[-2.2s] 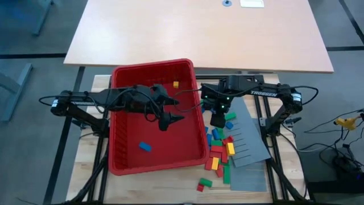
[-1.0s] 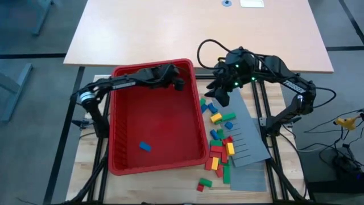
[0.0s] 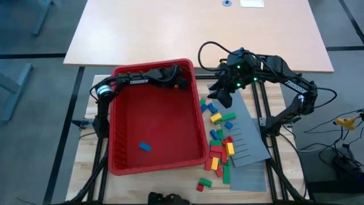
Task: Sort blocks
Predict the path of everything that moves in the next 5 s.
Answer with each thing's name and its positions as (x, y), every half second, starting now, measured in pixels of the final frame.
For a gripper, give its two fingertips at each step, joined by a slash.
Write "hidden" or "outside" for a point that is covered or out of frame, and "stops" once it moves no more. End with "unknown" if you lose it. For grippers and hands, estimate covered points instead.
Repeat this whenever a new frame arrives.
small yellow cube: (176, 84) hidden hidden hidden hidden (183, 83) (184, 83) hidden hidden (184, 82) (184, 82)
blue rectangular block: (145, 146) (145, 145) (146, 144) (146, 144) (146, 143) (144, 142) stops
left black gripper: (179, 79)/(177, 89) (181, 80)/(178, 89) (182, 80)/(179, 89) (184, 79)/(181, 89) (186, 78)/(181, 87) (187, 76)/(182, 85) (187, 76)/(182, 85) (187, 78)/(182, 87) (176, 77)/(171, 87) (150, 73)/(148, 85) (135, 79)/(129, 89)
right black gripper: (208, 89)/(206, 97) (209, 89)/(207, 97) (209, 89)/(207, 97) (209, 89)/(207, 97) (208, 89)/(207, 97) (208, 88)/(207, 96) (208, 88)/(207, 96) (208, 88)/(207, 95) (205, 83)/(206, 91) (200, 74)/(205, 84) (195, 76)/(203, 84)

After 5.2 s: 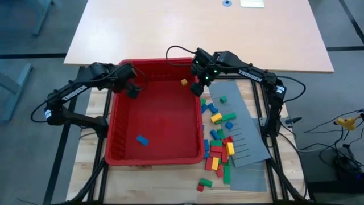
blue rectangular block: (142, 140) (142, 140) (142, 140) (142, 140) hidden hidden hidden (158, 126) (176, 100) (184, 95) (186, 94)
left black gripper: (129, 81)/(122, 91) (128, 105)/(120, 114) (141, 124)/(130, 130) (148, 133)/(136, 136) (148, 136)/(139, 140) (147, 138)/(141, 142) (151, 133)/(148, 138) (160, 123)/(158, 130) (173, 96)/(175, 104) (183, 92)/(184, 100) (185, 91)/(187, 99)
right black gripper: (193, 76)/(202, 84) (193, 75)/(201, 83) (194, 67)/(198, 76) (196, 60)/(193, 68) (196, 59)/(192, 66) (196, 59)/(192, 66) (197, 60)/(193, 67) (198, 61)/(194, 68) (195, 76)/(194, 87) (191, 80)/(189, 92) (191, 82)/(190, 93)

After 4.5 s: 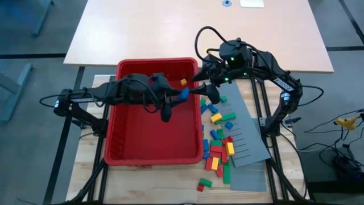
blue rectangular block: (184, 95) (186, 94) (188, 93) (189, 92) hidden (207, 111) (205, 118) stops
left black gripper: (183, 92)/(184, 100) (185, 91)/(187, 99) (187, 90)/(189, 99) (186, 91)/(189, 101) (181, 92)/(186, 109) (179, 94)/(183, 108) (153, 93)/(157, 106) (126, 93)/(131, 104) (114, 99)/(123, 105) (112, 103)/(121, 107) (111, 105)/(120, 108)
right black gripper: (191, 80)/(189, 92) (191, 82)/(190, 93) (191, 85)/(190, 94) (196, 88)/(196, 96) (209, 92)/(208, 101) (205, 102)/(209, 110) (200, 93)/(204, 102) (196, 81)/(203, 89) (194, 80)/(202, 87) (191, 81)/(202, 87) (191, 82)/(202, 88)

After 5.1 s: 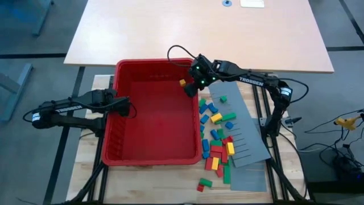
red plastic bin: (154, 112) (154, 112) (155, 113) (155, 111) (155, 103) (155, 95) (155, 94) (156, 100) (158, 107) (164, 115) (169, 120)
small yellow cube: (183, 83) (183, 83) (183, 83) (183, 80) (183, 69) (184, 58) (184, 60) (184, 71) (183, 77) (185, 86) (186, 92)
red rectangular block: (209, 163) (209, 163) (209, 163) (209, 163) (209, 163) (209, 163) (209, 163) (209, 163) (209, 163) (209, 169) (210, 173)
left black gripper: (111, 106)/(120, 109) (111, 106)/(119, 109) (112, 107)/(118, 108) (112, 106)/(117, 107) (109, 103)/(115, 104) (107, 99)/(112, 100) (107, 99)/(112, 100) (109, 101)/(114, 102) (110, 104)/(116, 105) (112, 106)/(120, 106) (116, 108)/(127, 109)
right black gripper: (191, 82)/(202, 88) (192, 83)/(201, 88) (194, 84)/(201, 87) (195, 83)/(201, 86) (197, 76)/(202, 78) (199, 69)/(204, 71) (199, 68)/(204, 70) (199, 72)/(204, 74) (199, 75)/(204, 77) (199, 77)/(207, 81) (199, 76)/(209, 81)

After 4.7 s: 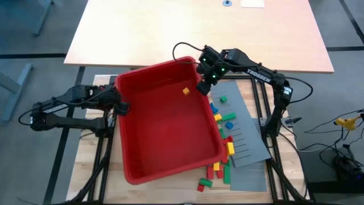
red plastic bin: (168, 120) (170, 120) (171, 120) (163, 121) (153, 123) (147, 125) (148, 124) (148, 124) (149, 124) (150, 123) (154, 121)
small yellow cube: (186, 91) (187, 92) (188, 93) (182, 94) (175, 95) (171, 97) (172, 98) (172, 99) hidden hidden hidden
left black gripper: (113, 106)/(123, 106) (118, 109)/(129, 110) (122, 112)/(135, 114) (116, 113)/(128, 114) (106, 114)/(117, 114) (102, 114)/(112, 113) (108, 114)/(119, 114) (116, 115)/(128, 112) (119, 115)/(131, 112) stops
right black gripper: (199, 77)/(209, 83) (199, 75)/(208, 80) (198, 72)/(207, 78) (194, 72)/(199, 79) (190, 71)/(190, 80) (184, 79)/(190, 86) (176, 87)/(189, 87) (173, 91)/(183, 91) (171, 96)/(179, 96) stops

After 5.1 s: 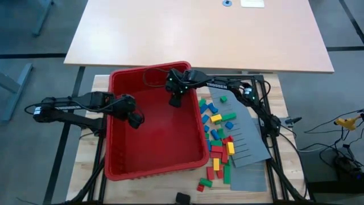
right black gripper: (172, 96)/(181, 97) (174, 95)/(184, 97) (177, 96)/(186, 98) (179, 96)/(188, 98) (178, 93)/(187, 95) (179, 94)/(187, 97) (180, 95)/(186, 99) (180, 97)/(186, 101) (180, 95)/(185, 99) (194, 83)/(199, 87) (203, 85)/(209, 89)

